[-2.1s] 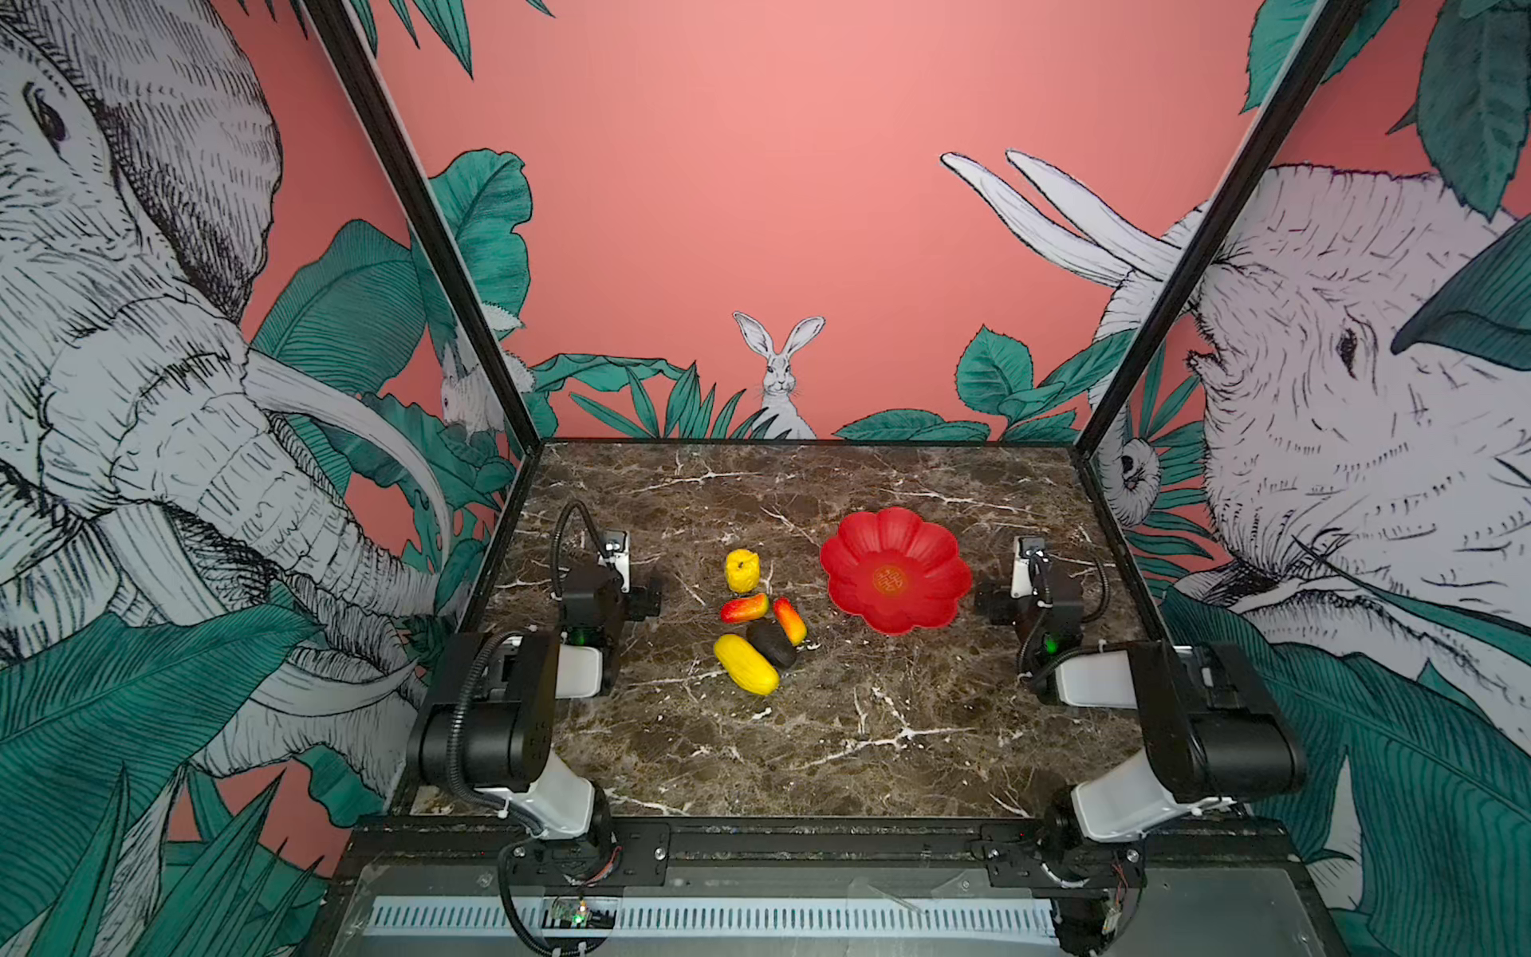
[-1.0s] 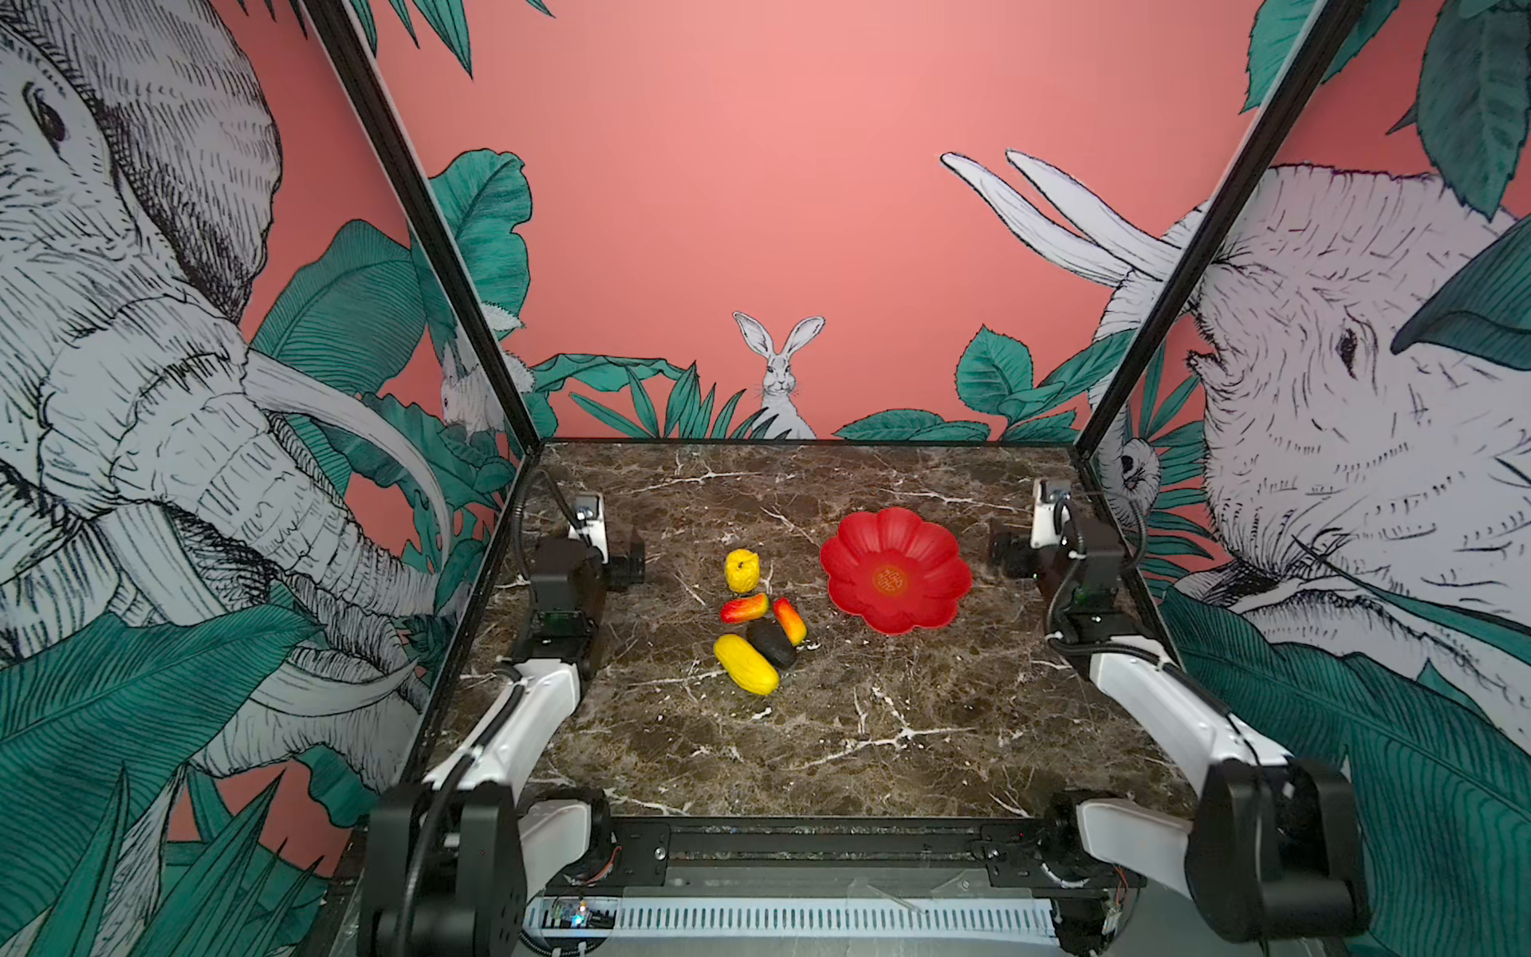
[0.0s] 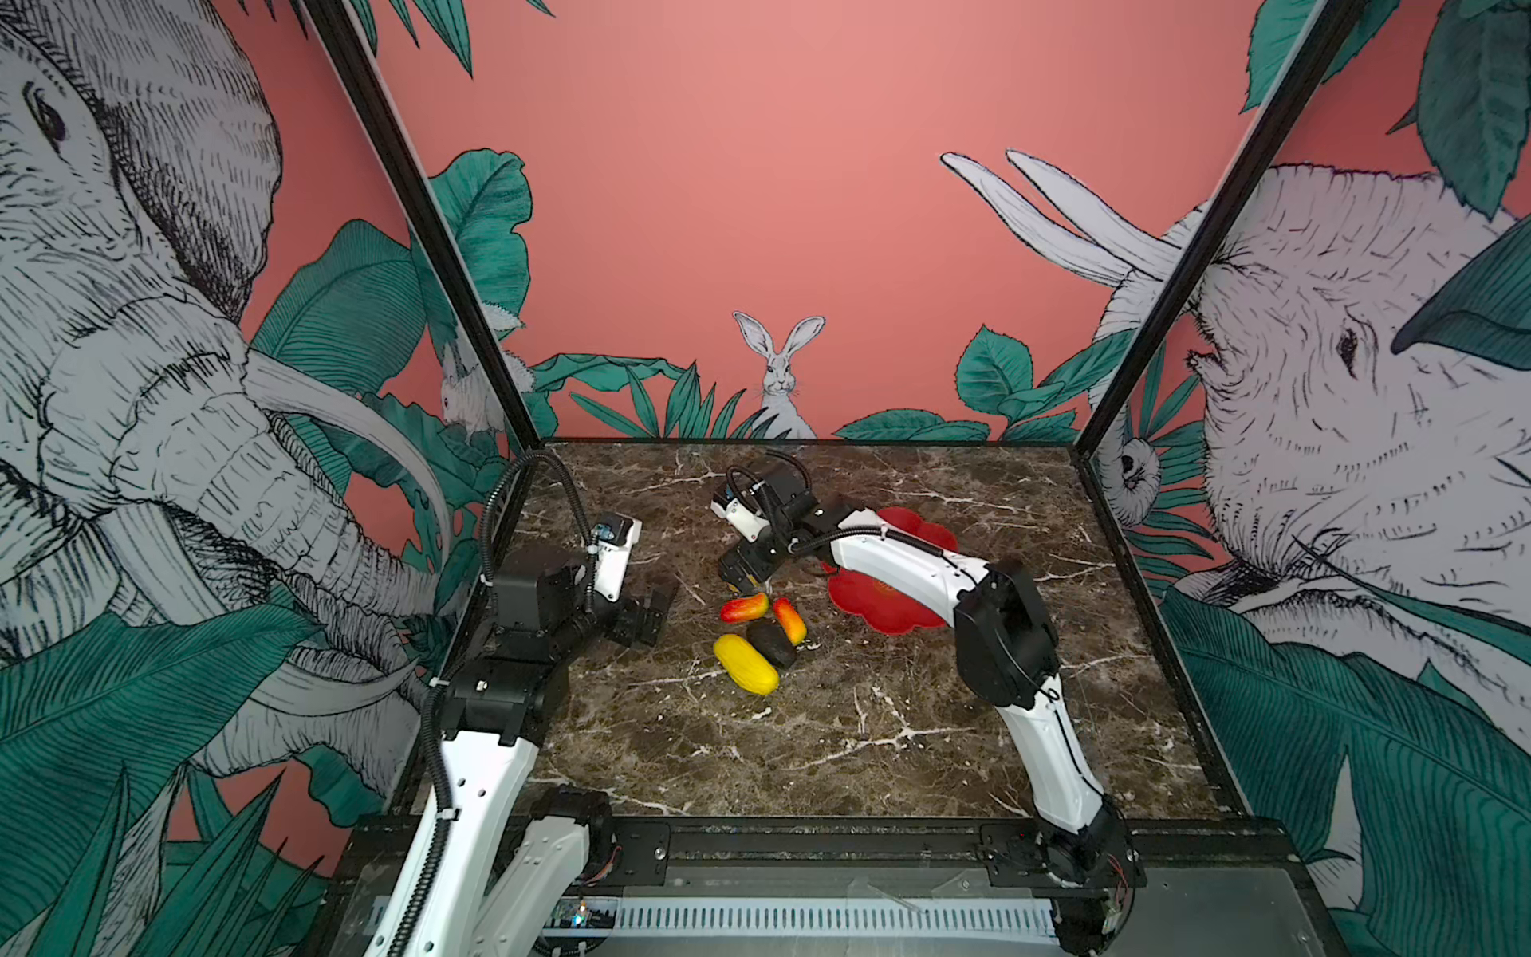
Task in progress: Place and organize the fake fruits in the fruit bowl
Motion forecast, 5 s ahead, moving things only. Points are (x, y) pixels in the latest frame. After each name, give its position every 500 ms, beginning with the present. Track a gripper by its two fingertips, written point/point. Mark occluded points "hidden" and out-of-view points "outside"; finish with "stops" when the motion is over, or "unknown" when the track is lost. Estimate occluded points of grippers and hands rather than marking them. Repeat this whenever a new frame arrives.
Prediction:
yellow apple: hidden (741, 570) (741, 572) (791, 546) (867, 523) (880, 550) stops
right gripper: (732, 586)/(725, 557) (739, 593)/(723, 557) (741, 588)/(728, 557) (793, 561)/(778, 530) (871, 539)/(855, 509) (883, 565)/(868, 536) (883, 567)/(866, 533) (876, 568)/(854, 528) (808, 630)/(777, 593) (760, 683)/(725, 650) (750, 693)/(718, 659)

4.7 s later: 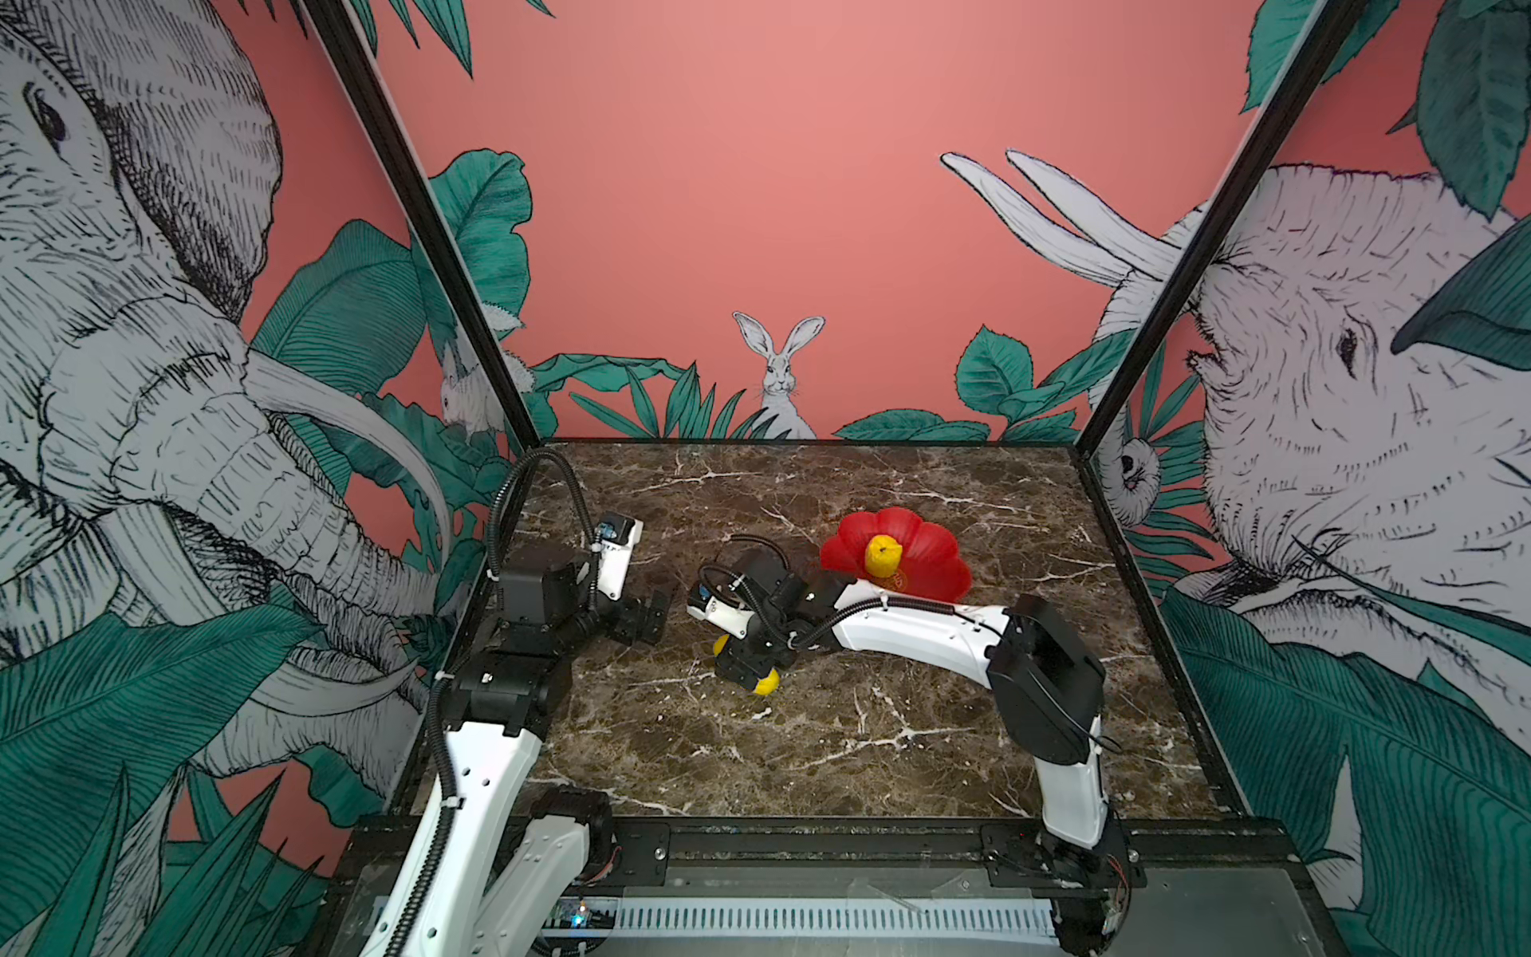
long yellow fruit: (746, 665) (746, 665) (742, 669) (755, 618) (890, 563) (923, 557) (922, 563) (921, 567) hidden (919, 569) (919, 569)
right gripper: (751, 691)/(715, 660) (749, 694)/(720, 658) (749, 692)/(728, 658) (772, 642)/(751, 606) (888, 587)/(884, 553) (915, 578)/(918, 545) (913, 580)/(920, 548) (890, 598)/(888, 564) (834, 639)/(807, 599) (777, 670)/(749, 632) (776, 668)/(751, 632)

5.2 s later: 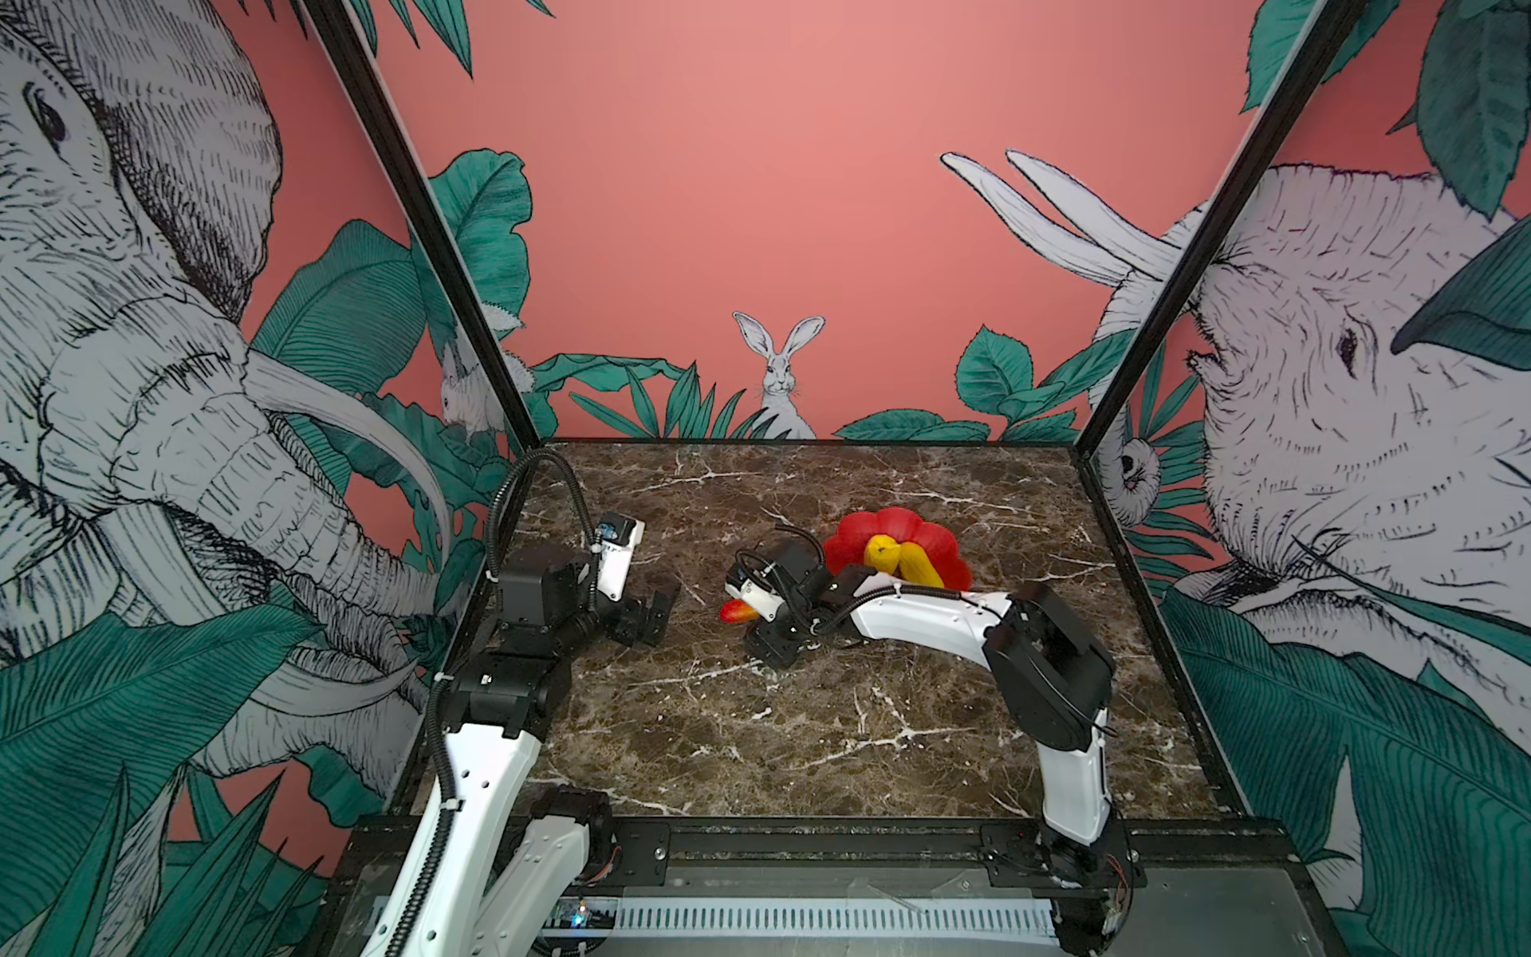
dark avocado: (770, 641) (770, 644) (771, 640) (796, 611) (886, 575) (914, 578) (906, 587) stops
right gripper: (775, 668)/(751, 632) (775, 665)/(754, 634) (776, 662)/(754, 630) (802, 632)/(779, 598) (890, 594)/(869, 560) (917, 598)/(900, 564) (908, 606)/(892, 575) (904, 610)/(887, 579) (904, 610)/(885, 576) (904, 611)/(881, 574) (882, 619)/(854, 581)

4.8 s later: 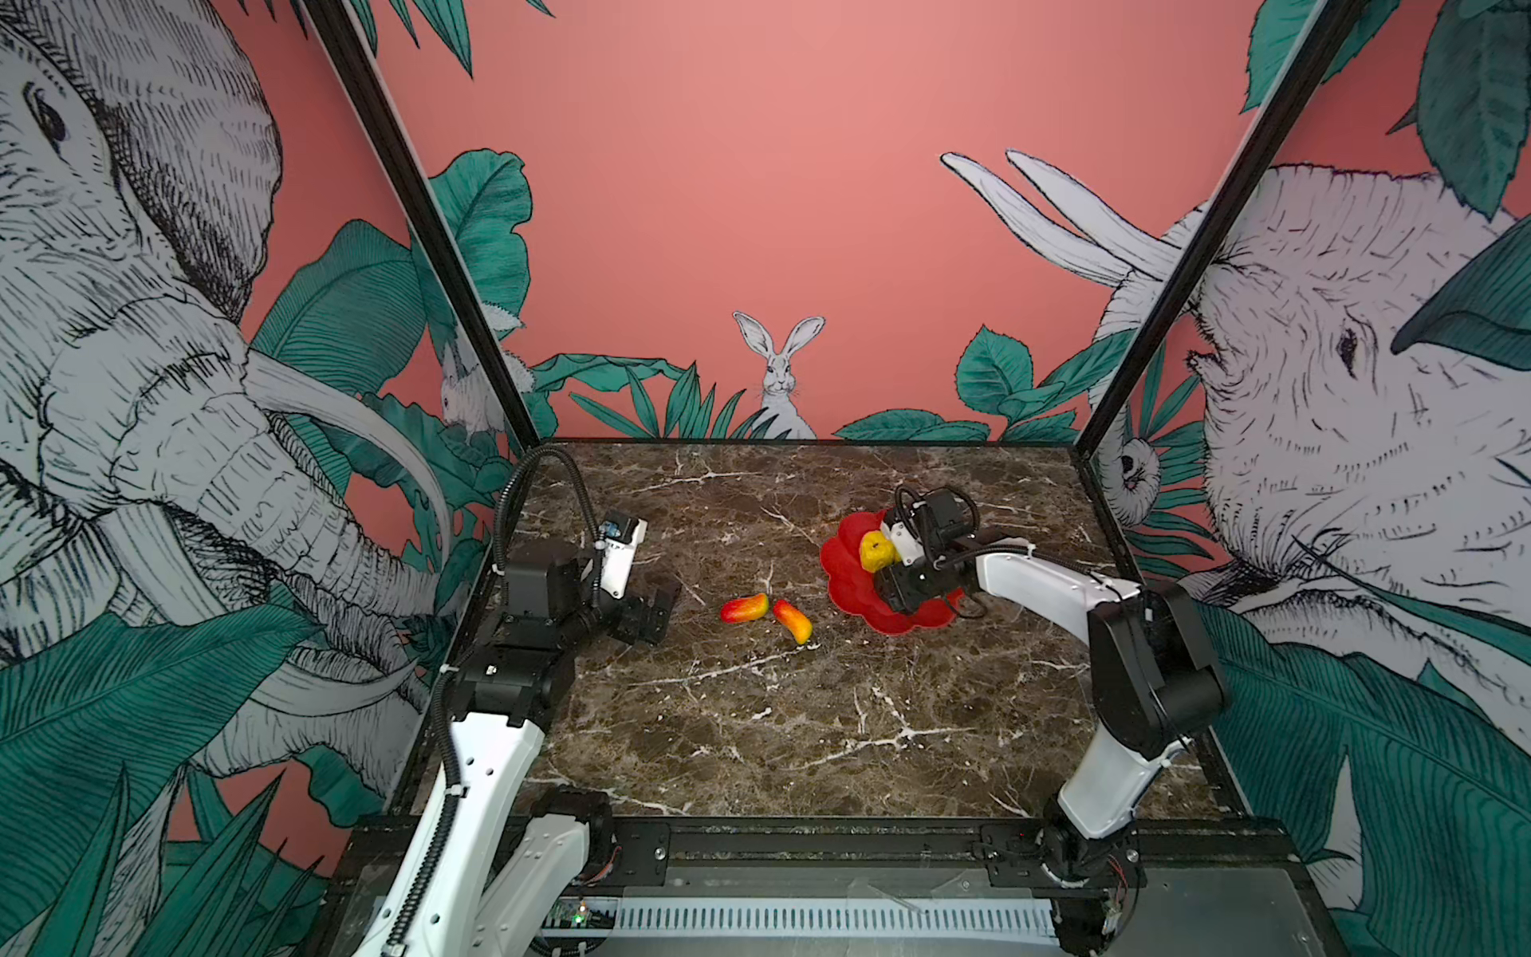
small red-orange mango: (792, 620) (792, 620) hidden hidden hidden hidden (804, 586) hidden hidden hidden (880, 608)
right gripper: (904, 612)/(878, 574) (856, 627)/(827, 589) (793, 652)/(763, 620) (789, 653)/(762, 620) (793, 645)/(771, 617) (797, 637)/(779, 615) (814, 610)/(795, 586) (863, 603)/(843, 579) (876, 614)/(857, 592) (884, 624)/(862, 599) (881, 618)/(855, 584)

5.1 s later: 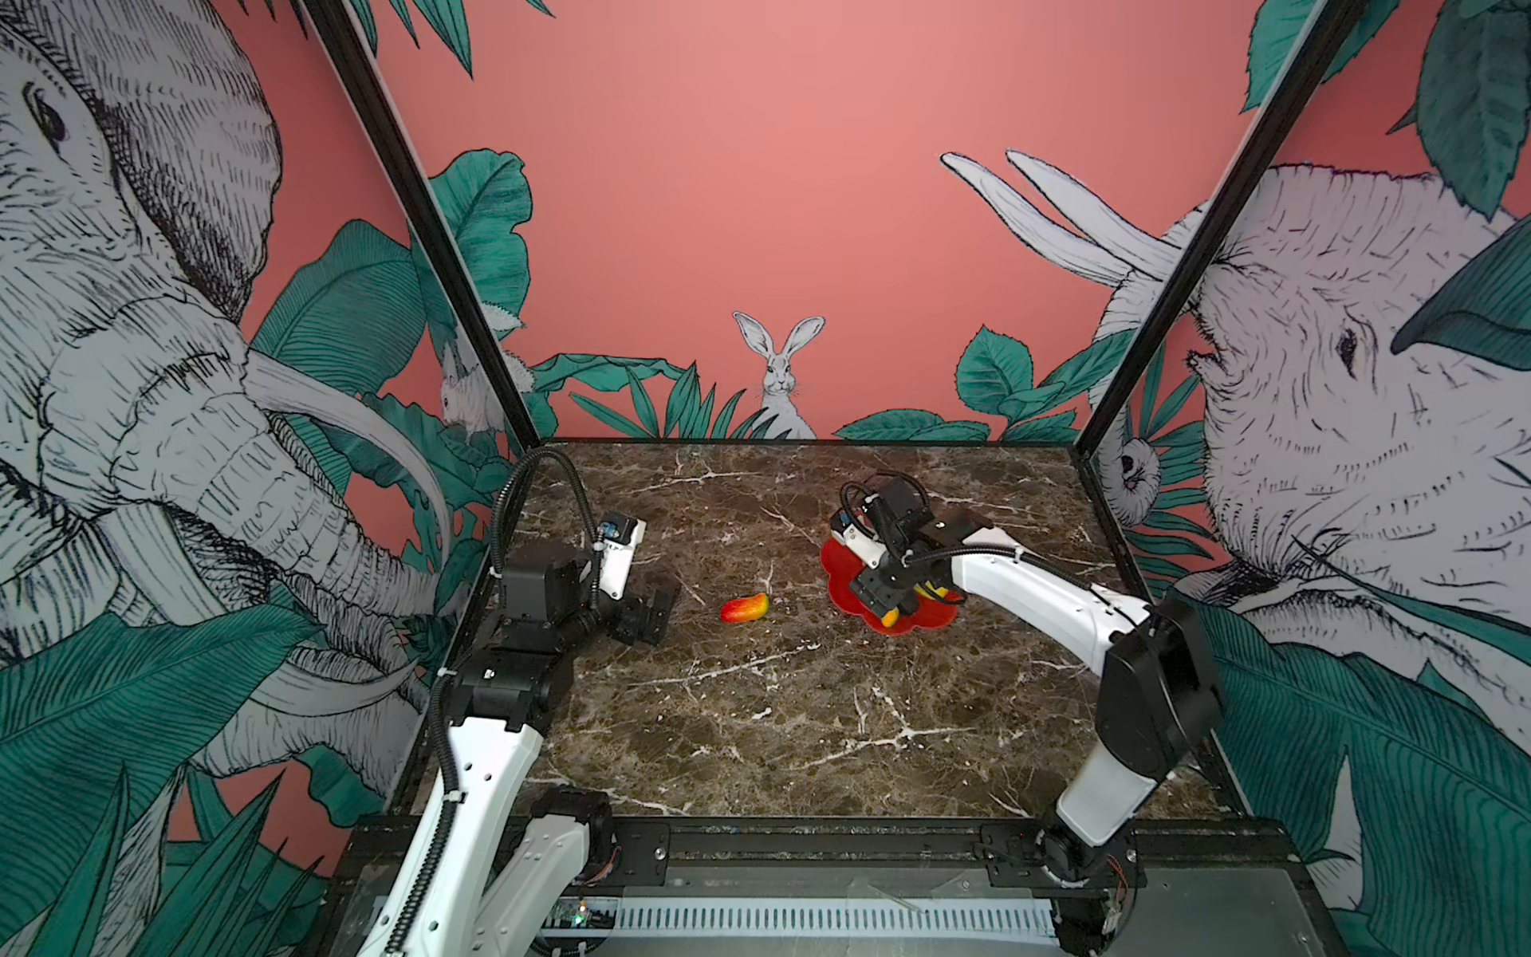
small red-orange mango: (744, 608) (744, 608) hidden hidden (756, 596) (816, 550) hidden hidden hidden (852, 574) (852, 574)
left gripper: (677, 581)/(632, 567) (677, 581)/(632, 567) (677, 581)/(632, 567) (677, 581)/(632, 567) (677, 581)/(632, 567) (677, 581)/(632, 567) (677, 581)/(632, 567) (677, 581)/(632, 567) (677, 581)/(632, 567) (670, 576)/(624, 564) (647, 562)/(600, 562)
right gripper: (880, 617)/(854, 581) (781, 634)/(753, 609) (754, 634)/(725, 610) (752, 628)/(732, 603) (763, 616)/(749, 590) (825, 577)/(809, 548) (842, 591)/(825, 565) (856, 591)/(842, 562) (859, 591)/(841, 556) (890, 591)/(884, 560) (996, 593)/(1042, 593)

